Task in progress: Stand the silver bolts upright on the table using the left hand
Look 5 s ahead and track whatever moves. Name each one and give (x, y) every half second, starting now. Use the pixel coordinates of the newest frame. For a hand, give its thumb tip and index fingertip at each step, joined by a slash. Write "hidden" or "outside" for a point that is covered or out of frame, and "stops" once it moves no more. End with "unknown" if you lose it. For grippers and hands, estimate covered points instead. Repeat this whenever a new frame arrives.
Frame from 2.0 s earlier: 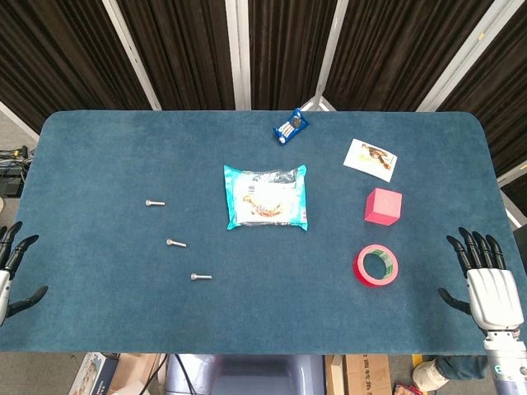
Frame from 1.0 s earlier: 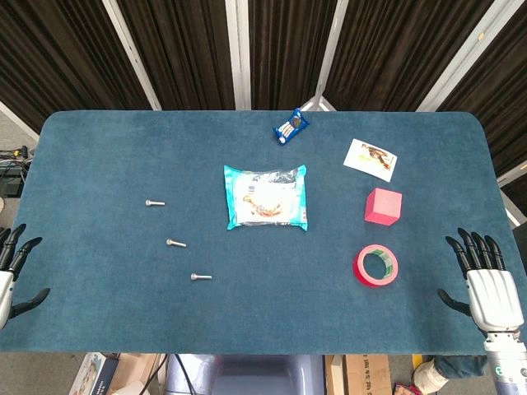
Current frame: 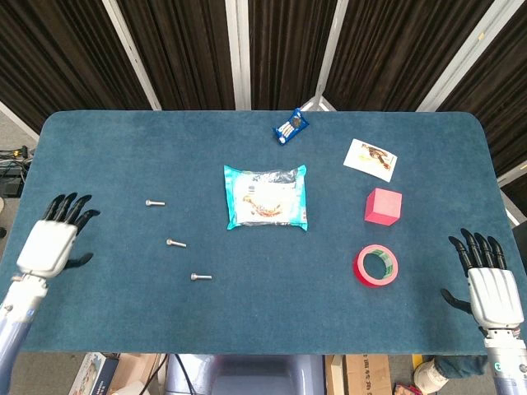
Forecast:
left robot hand: (92, 254)/(100, 212) (116, 229)/(122, 196) (141, 212)/(143, 191) (155, 210)/(157, 193) (163, 211)/(166, 199) (160, 211)/(163, 199) (160, 211)/(163, 201) (160, 211)/(163, 204) stops

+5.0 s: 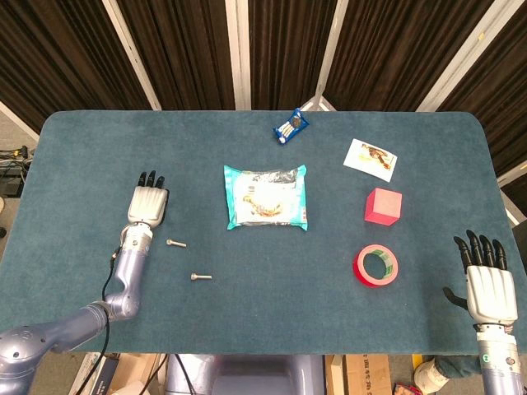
left robot hand: (164, 211)/(166, 207) (166, 211)/(167, 206) (171, 207)/(171, 202) (172, 206)/(171, 200) (166, 204)/(165, 198) (166, 204)/(165, 198) (167, 204)/(168, 195) (177, 206)/(179, 193) (182, 226)/(186, 211) (181, 244)/(186, 230) (181, 251)/(186, 239)

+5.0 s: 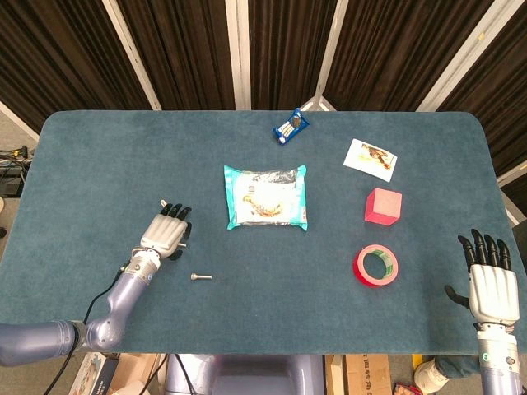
silver bolt: (176, 243) (176, 243) (176, 244) (176, 245) (181, 243) (194, 238) (201, 234) stops
left robot hand: (181, 251)/(186, 239) (183, 250)/(186, 242) (183, 249)/(185, 244) (183, 249)/(185, 244) (187, 247)/(189, 241) (197, 241)/(198, 235) (202, 237)/(205, 231) (206, 234)/(208, 228) (205, 234)/(207, 227) (204, 234)/(207, 228) (208, 235)/(213, 221)

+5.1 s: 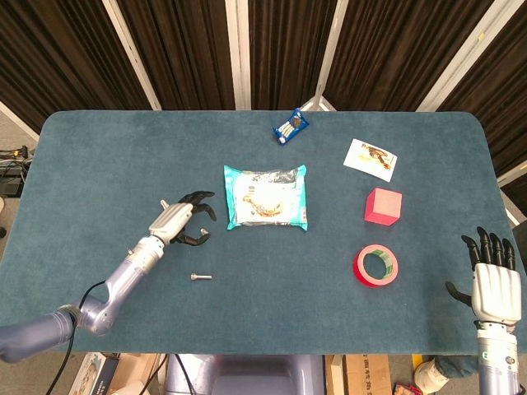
left robot hand: (208, 235)/(215, 220) (217, 247)/(223, 233) (206, 260)/(213, 246) (205, 269)/(212, 255) (209, 278)/(216, 263) (207, 282)/(213, 267) (206, 280)/(212, 264) (206, 280)/(212, 267) (206, 282)/(212, 269) stops

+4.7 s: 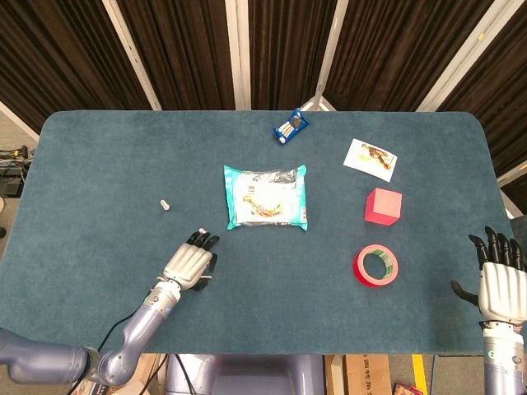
silver bolt: (201, 276) (201, 276) (201, 276) (201, 276) (203, 274) (207, 272) (211, 270) (214, 266) (202, 260) (181, 261) (172, 264)
left robot hand: (207, 281)/(211, 272) (207, 281)/(210, 273) (206, 280)/(209, 274) (206, 280)/(209, 274) (207, 278)/(209, 273) (210, 276)/(212, 271) (214, 274)/(216, 268) (217, 271)/(219, 265) (204, 265)/(205, 257) (182, 265)/(182, 258) (173, 268)/(172, 261)

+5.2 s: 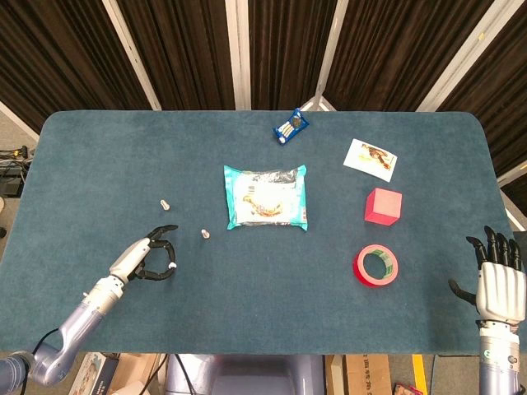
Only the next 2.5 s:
left robot hand: (173, 269)/(172, 262) (171, 269)/(170, 263) (170, 272)/(169, 266) (168, 272)/(167, 265) (171, 271)/(172, 261) (174, 262)/(178, 247)

